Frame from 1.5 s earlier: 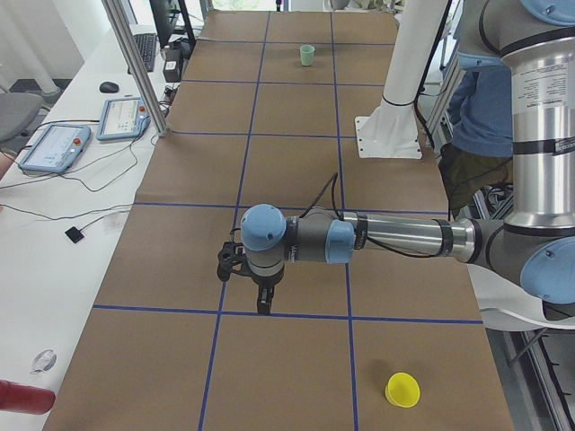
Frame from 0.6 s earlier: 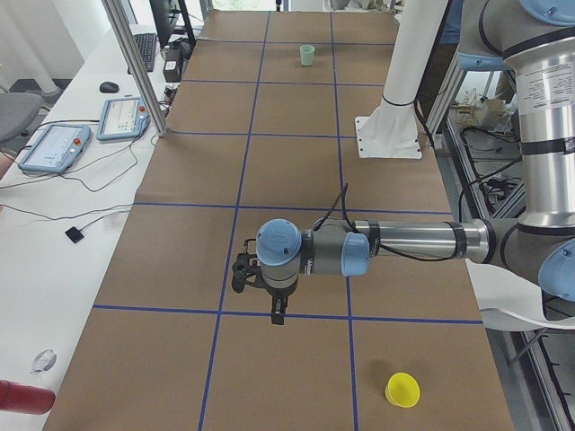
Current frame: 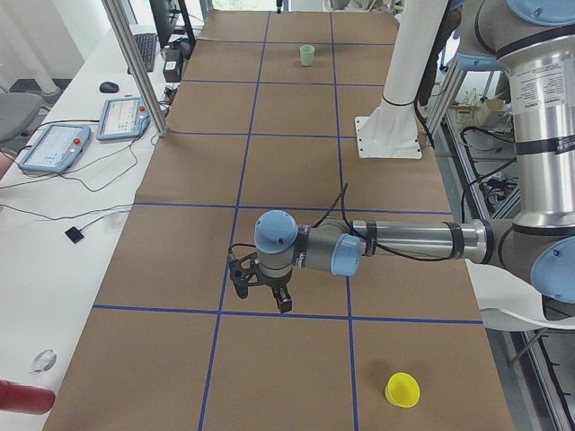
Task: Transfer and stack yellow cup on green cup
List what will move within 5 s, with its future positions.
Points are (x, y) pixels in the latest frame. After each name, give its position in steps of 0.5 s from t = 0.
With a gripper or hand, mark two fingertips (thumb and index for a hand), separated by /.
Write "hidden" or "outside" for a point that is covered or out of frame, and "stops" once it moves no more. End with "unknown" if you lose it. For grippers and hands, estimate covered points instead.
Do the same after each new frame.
yellow cup: (402, 390) (402, 390) (402, 390) (402, 390) (402, 390) (402, 390) (405, 395) (412, 406) (420, 418) (369, 408) (314, 339)
small bright green tool: hidden hidden hidden hidden hidden hidden hidden hidden (78, 19) (91, 42) (94, 47)
hand on the left: outside outside outside outside outside outside outside outside (84, 60)/(81, 67) (110, 81)/(113, 86) (113, 82)/(118, 87)
hand on the right: outside outside outside outside outside outside outside outside (90, 15)/(93, 23) (97, 36)/(102, 41) (98, 40)/(103, 45)
robot's left gripper: (281, 306)/(272, 275) (292, 325)/(270, 305) (330, 347)/(299, 343) (372, 348)/(341, 357) (394, 361)/(365, 374) (403, 377)/(375, 390) (417, 385)/(389, 400) (421, 396)/(396, 410) (436, 429)/outside (398, 422)/(373, 425) (298, 387)/(277, 383)
robot's right gripper: (278, 24)/(280, 17) (278, 30)/(279, 23) (278, 33)/(278, 26) (281, 36)/(280, 30) (286, 36)/(285, 30) (288, 36)/(287, 29) (290, 34)/(289, 28) (291, 34)/(290, 28) (291, 34)/(290, 28) (286, 36)/(285, 29) (286, 38)/(285, 33)

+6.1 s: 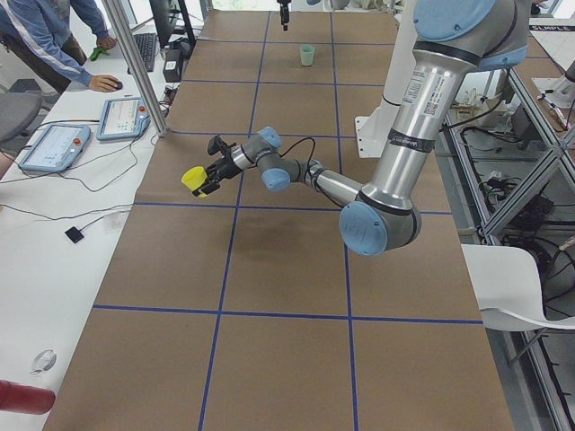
yellow cup: (195, 179) (219, 142) (244, 107) (274, 94) (278, 95) (281, 97) (284, 96) (286, 95) (289, 94) stops
hand on the left: (115, 79)/(121, 84) (115, 79)/(121, 83) (115, 78)/(121, 83) (114, 78)/(120, 84) outside outside outside (118, 49)/(123, 56) (116, 64)/(122, 70) (113, 75)/(120, 80) (112, 68)/(118, 73)
robot's left gripper: (194, 199)/(196, 189) (221, 147)/(228, 138) (252, 112)/(260, 103) (267, 103)/(279, 97) (274, 97)/(287, 95) (275, 102)/(289, 103) (277, 101)/(291, 102) (280, 100)/(294, 101) (286, 103)/(300, 101) (287, 98)/(302, 96) (288, 95)/(302, 94)
robot's right gripper: (285, 40)/(282, 35) (281, 40)/(280, 35) (278, 47)/(279, 44) (275, 60)/(279, 58) (279, 71)/(284, 70) (283, 74)/(287, 73) (288, 80)/(291, 78) (287, 84)/(291, 82) (287, 86)/(291, 84) (288, 87)/(292, 85) (293, 90)/(297, 88)

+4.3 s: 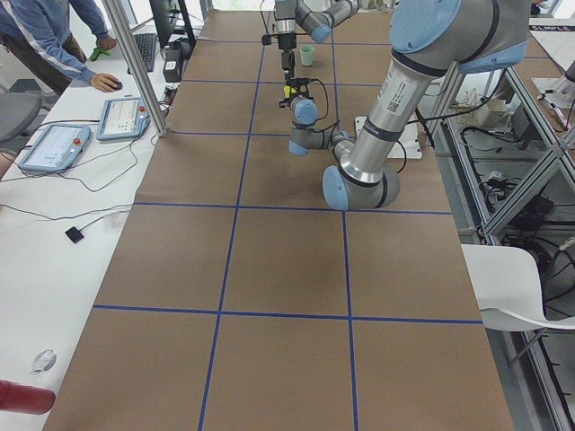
yellow cup: (291, 93) (292, 91) (292, 90) (293, 90) (293, 90) (293, 89) (291, 84) (286, 67) (284, 52) (296, 45) (308, 37)
robot's left gripper: (287, 100)/(301, 99) (287, 96)/(302, 94) (288, 95)/(302, 93) (288, 94)/(302, 93) (288, 94)/(303, 92) (288, 90)/(304, 88) (287, 91)/(306, 89) (286, 92)/(306, 89) (274, 110)/(293, 105) (264, 124)/(283, 118) (264, 125)/(283, 119)
robot's right gripper: (287, 86)/(291, 84) (291, 88)/(294, 86) (294, 91)/(298, 89) (296, 93)/(298, 92) (297, 93)/(298, 93) (297, 93)/(297, 93) (295, 88)/(295, 88) (286, 71)/(286, 71) (289, 53)/(289, 53) (306, 43)/(306, 43) (311, 42)/(311, 42)

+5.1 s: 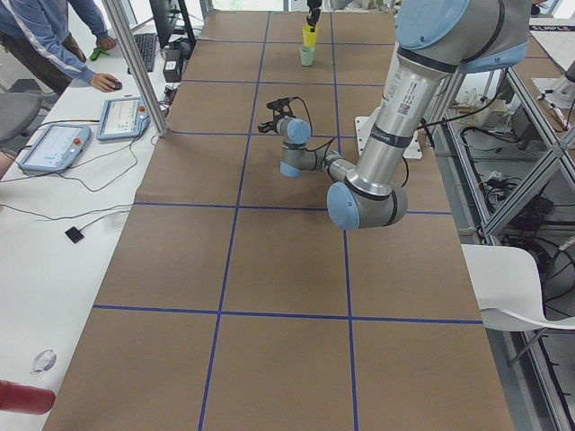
yellow cup: (310, 36) (309, 39) (308, 40) (307, 40) (307, 41) (307, 45) (307, 51) stops
small bright green tool: (99, 53) (99, 53) (99, 53) (99, 53) (91, 47) (83, 35) (80, 24) hidden hidden hidden hidden
hand on the left: (113, 78)/(119, 84) (112, 79)/(119, 84) (111, 78)/(117, 83) (109, 76)/(115, 81) (78, 38)/(84, 44) (56, 11)/(61, 17) outside outside outside outside (80, 12)/(83, 20)
hand on the right: (99, 46)/(106, 49) (99, 46)/(106, 49) (99, 46)/(106, 49) (99, 46)/(106, 49) (93, 40)/(100, 45) (88, 30)/(94, 36) (85, 20)/(92, 27) outside outside outside outside
robot's left gripper: (264, 125)/(283, 119) (264, 126)/(283, 120) (265, 126)/(284, 120) (265, 126)/(284, 120) (266, 125)/(285, 119) (266, 125)/(285, 119) (265, 126)/(284, 120) (246, 160)/(264, 152) (209, 199)/(227, 188) (200, 249)/(214, 229) (203, 278)/(211, 250)
robot's right gripper: (311, 43)/(311, 43) (310, 45)/(310, 44) (309, 46)/(309, 45) (309, 46)/(309, 46) (308, 47)/(309, 46) (307, 47)/(308, 47) (305, 49)/(308, 44) (298, 42)/(304, 37) (293, 36)/(299, 31) (286, 34)/(291, 29) (276, 32)/(281, 25)

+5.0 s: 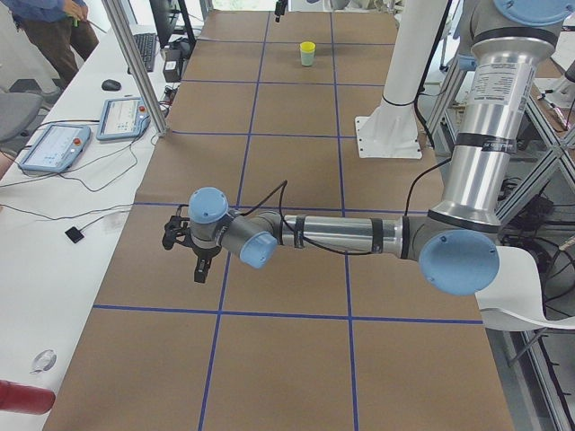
robot's left gripper: (203, 276)/(211, 249) (233, 293)/(235, 262) (264, 306)/(268, 275) (265, 300)/(270, 269) (267, 292)/(271, 262) (269, 288)/(273, 257) (272, 295)/(279, 265) (271, 294)/(279, 264) (268, 293)/(277, 263) (267, 294)/(275, 263) (265, 292)/(272, 262)
robot's right gripper: (277, 32)/(281, 26) (274, 22)/(277, 15) (274, 21)/(277, 14) (276, 23)/(278, 15) (280, 25)/(281, 18) stops

